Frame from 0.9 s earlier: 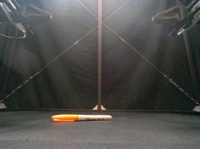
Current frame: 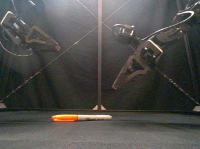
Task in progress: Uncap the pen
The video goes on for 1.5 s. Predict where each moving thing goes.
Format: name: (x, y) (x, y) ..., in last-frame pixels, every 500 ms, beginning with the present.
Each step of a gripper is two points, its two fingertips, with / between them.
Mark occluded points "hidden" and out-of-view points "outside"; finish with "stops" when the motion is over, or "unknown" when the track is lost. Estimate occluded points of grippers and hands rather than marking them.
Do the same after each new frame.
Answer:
orange-capped marker pen: (82, 118) (82, 118) (87, 101) (89, 91)
robot's left gripper: (54, 47)/(47, 40) (53, 49)/(46, 42) (65, 64)/(60, 55) (69, 83)/(65, 78)
robot's right gripper: (114, 80)/(109, 83) (100, 107)/(97, 105) (102, 85)/(102, 86) (103, 82)/(102, 83)

